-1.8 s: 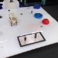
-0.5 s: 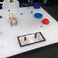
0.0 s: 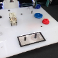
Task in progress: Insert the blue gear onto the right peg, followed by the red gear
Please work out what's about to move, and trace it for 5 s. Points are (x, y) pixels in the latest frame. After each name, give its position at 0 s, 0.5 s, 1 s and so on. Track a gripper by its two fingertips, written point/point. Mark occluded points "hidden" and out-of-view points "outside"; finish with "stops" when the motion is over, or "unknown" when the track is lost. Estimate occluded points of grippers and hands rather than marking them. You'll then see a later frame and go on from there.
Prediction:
blue gear: (38, 16) (38, 16) (38, 16) (39, 16) (40, 15) (41, 13) (43, 12) (45, 13) (45, 16) (45, 20) (43, 28)
robot gripper: (35, 8)/(47, 7) (35, 13)/(47, 11) (34, 17)/(46, 15) (35, 18)/(44, 16) (36, 17)/(44, 16) (38, 15)/(46, 14) (39, 14)/(48, 13) (40, 15)/(50, 13) (40, 18)/(51, 16) (39, 23)/(51, 21) (37, 31)/(50, 29)

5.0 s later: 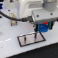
blue gear: (43, 28) (41, 29) (39, 31) (37, 33) (36, 36) (36, 37) stops
robot gripper: (37, 31)/(50, 29) (34, 33)/(48, 31) (32, 35)/(45, 32) (30, 37)/(44, 34) (30, 40)/(43, 38) (30, 40)/(44, 38) (30, 32)/(47, 29) (34, 26)/(50, 24) (38, 22)/(52, 20) (43, 19)/(55, 18) (41, 23)/(54, 21)

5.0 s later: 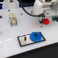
red gear: (46, 21) (46, 21) (47, 21) (48, 19) (48, 17) (47, 17) (45, 23) (43, 29) (39, 31) (38, 33) (38, 33)
robot gripper: (41, 23)/(54, 21) (41, 24)/(53, 21) (43, 24)/(52, 22) (45, 22)/(52, 20) (44, 19)/(52, 17) (42, 20)/(51, 18) (40, 26)/(50, 24) (37, 32)/(48, 30) (34, 35)/(45, 33) (33, 36)/(43, 34) (33, 36)/(43, 34)

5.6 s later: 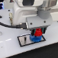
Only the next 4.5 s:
red gear: (38, 32) (38, 32) (38, 32) (37, 32) (37, 33) (37, 32) (37, 33) (38, 31) (37, 33) (37, 35)
robot gripper: (33, 36)/(43, 34) (33, 35)/(43, 33) (33, 35)/(43, 33) (32, 35)/(43, 34) (32, 36)/(43, 34) (32, 35)/(43, 33) (32, 36)/(43, 34) (33, 34)/(43, 32) (32, 36)/(42, 34) (32, 38)/(42, 36)

